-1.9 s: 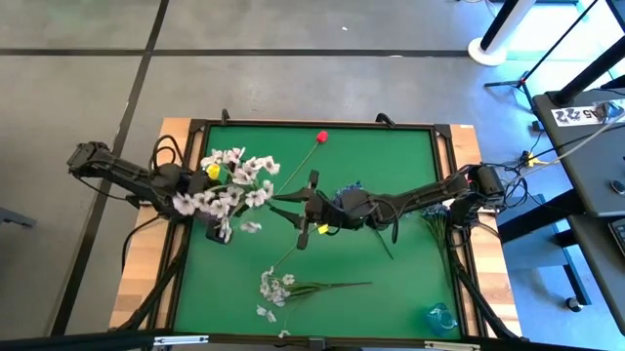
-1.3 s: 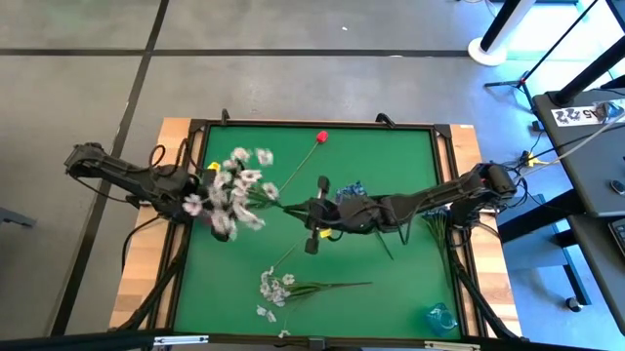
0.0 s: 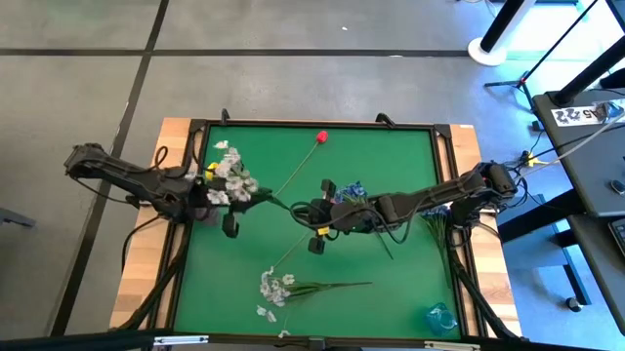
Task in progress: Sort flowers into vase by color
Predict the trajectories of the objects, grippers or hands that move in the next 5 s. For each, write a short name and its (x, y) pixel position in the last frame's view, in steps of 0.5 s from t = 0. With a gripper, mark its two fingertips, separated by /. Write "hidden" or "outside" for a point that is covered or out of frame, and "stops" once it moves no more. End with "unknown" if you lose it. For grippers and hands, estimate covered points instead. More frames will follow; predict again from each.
white flower bunch: (237, 185) (205, 159) (159, 132) (141, 123) (162, 142) (159, 149) (161, 158) (180, 173) (181, 177) (181, 182) (184, 184)
yellow tulip: (209, 184) (209, 186) (207, 184) (208, 183) (209, 182) (209, 182) (209, 182) (209, 193) stops
yellow tulip: hidden (200, 196) (198, 198) (198, 200) (199, 201) (199, 201) (199, 201) (199, 204) (197, 211) stops
robot's left gripper: (272, 193)/(271, 196) (249, 172)/(249, 173) (187, 138)/(187, 139) (180, 133)/(180, 134) (188, 156)/(188, 157) (182, 168)/(182, 169) (182, 173)/(181, 174) (196, 189)/(196, 190) (194, 193)/(193, 199) (188, 199)/(188, 206) (193, 198)/(194, 205)
robot's right gripper: (293, 214)/(293, 213) (295, 222)/(300, 200) (306, 240)/(312, 217) (306, 234)/(313, 212) (308, 234)/(316, 212) (309, 231)/(317, 209) (310, 222)/(321, 202) stops

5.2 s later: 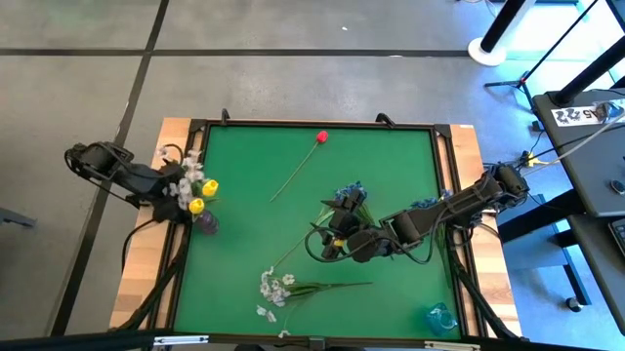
white flower bunch: (186, 185) (186, 188) (186, 189) (186, 189) (184, 191) (179, 195) (176, 197) (173, 199) stops
robot's left gripper: (193, 200)/(193, 207) (189, 203)/(190, 211) (182, 215)/(182, 215) (181, 207)/(181, 207) (163, 196)/(163, 196) (147, 209)/(147, 209) (145, 234)/(145, 234) (168, 272)/(168, 272) (178, 300)/(178, 300) (186, 278)/(186, 279) (182, 246)/(182, 246)

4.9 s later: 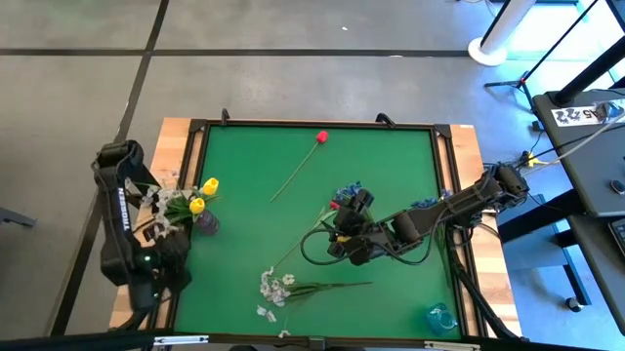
white flower bunch: (170, 204) (177, 201) (183, 198) (195, 191) (225, 174) (229, 172) stops
white flower bunch: (298, 292) (298, 292) (298, 292) (298, 292) (298, 292) (298, 292) (296, 291) (296, 287) (315, 249) (338, 234) (347, 238)
purple glass vase: (206, 221) (210, 219) (214, 217) (223, 213) (247, 199) (255, 191) stops
yellow tulip: (207, 198) (211, 192) (215, 186) (223, 177) (248, 158) (256, 152) stops
yellow tulip: (198, 210) (205, 203) (211, 197) (222, 188) (251, 166) (260, 160) stops
robot's left gripper: (184, 251)/(184, 252) (185, 234)/(185, 235) (195, 226)/(195, 227) (213, 218)/(213, 218) (242, 205)/(242, 205) (244, 217)/(245, 221) (260, 247)/(259, 255) (259, 244)/(257, 252) (252, 228)/(251, 236) (295, 220)/(295, 234) (310, 231)/(310, 244)
robot's right gripper: (322, 220)/(333, 201) (322, 220)/(333, 201) (322, 220)/(333, 201) (318, 232)/(326, 212) (311, 250)/(315, 229) (315, 280)/(312, 256) (313, 292)/(310, 276) (311, 275)/(310, 273) (318, 231)/(318, 231) (327, 227)/(327, 226) (340, 242)/(340, 241)

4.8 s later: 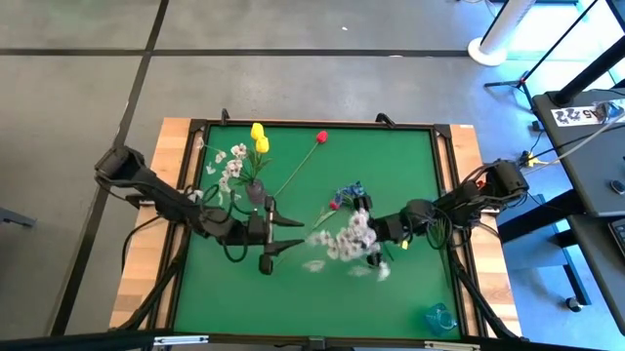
white flower bunch: (353, 244) (337, 230) (316, 223) (292, 194) (268, 166) (253, 147) (253, 145) (254, 142) (251, 144) (248, 149) (246, 159)
yellow tulip: (260, 160) (260, 160) (260, 160) (260, 160) (260, 160) (260, 160) (260, 160) (260, 160) (261, 160) (263, 163) (266, 174)
robot's left gripper: (304, 226)/(304, 241) (314, 224)/(314, 238) (327, 214)/(327, 227) (320, 204)/(321, 205) (265, 154)/(265, 154) (261, 145)/(262, 145) (256, 150)/(257, 151) (255, 145)/(256, 146) (252, 141)/(253, 142) (255, 157)/(256, 157) (260, 175)/(266, 180)
robot's right gripper: (341, 240)/(341, 240) (330, 228)/(330, 227) (319, 222)/(319, 221) (317, 223)/(316, 208) (317, 227)/(316, 204) (317, 227)/(316, 204) (316, 225)/(316, 202) (316, 225)/(316, 202) (316, 225)/(316, 202) (316, 225)/(315, 203) (313, 231)/(312, 210)

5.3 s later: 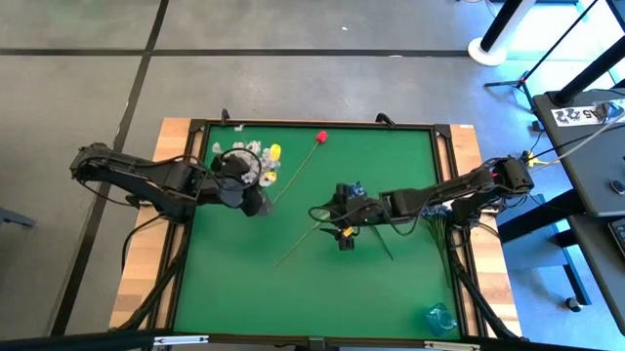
blue flower bunch: (361, 211) (361, 211) (361, 211) (361, 211) (361, 211) (363, 213) (375, 249) (416, 273) (464, 292) (479, 302) (452, 309)
robot's left gripper: (254, 173)/(261, 182) (247, 181)/(254, 192) (237, 184)/(243, 194) (217, 193)/(220, 203) (219, 163)/(216, 178) (252, 178)/(249, 197) (254, 206)/(247, 225) (241, 252)/(229, 268) (265, 246)/(255, 265) (292, 232)/(285, 250) (293, 228)/(287, 246)
robot's right gripper: (320, 228)/(320, 208) (321, 226)/(321, 206) (325, 226)/(326, 206) (338, 221)/(341, 202) (357, 212)/(368, 201) (358, 210)/(359, 208) (357, 245)/(357, 244) (404, 320)/(404, 320) (454, 312)/(453, 312) (466, 317)/(466, 317) (446, 327)/(441, 324)

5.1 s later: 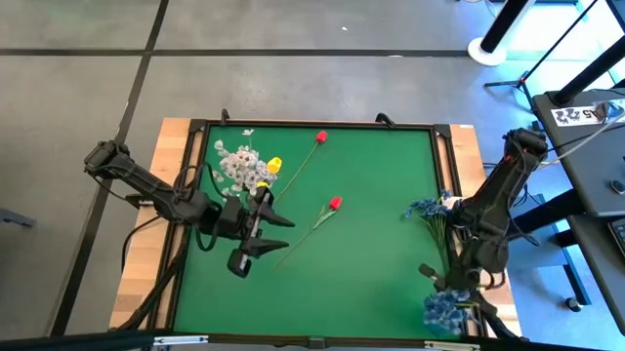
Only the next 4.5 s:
blue flower bunch: (434, 227) (434, 227) (434, 227) (434, 227) (434, 227) (424, 229) (402, 233) (390, 237) (386, 237) (386, 234)
robot's left gripper: (293, 227)/(288, 244) (296, 227)/(291, 245) (297, 224)/(294, 242) (298, 226)/(295, 244) (301, 238)/(298, 255) (288, 269)/(282, 286) (282, 269)/(278, 286) (284, 265)/(280, 282) (283, 270)/(278, 287) (283, 273)/(277, 290)
robot's right gripper: (441, 325)/(434, 320) (456, 318)/(444, 305) (457, 296)/(449, 284) (425, 237)/(431, 227) (419, 218)/(429, 210) (429, 220)/(436, 214) (389, 222)/(390, 220) (384, 242)/(389, 230) (382, 240)/(387, 230) (361, 232)/(362, 231)

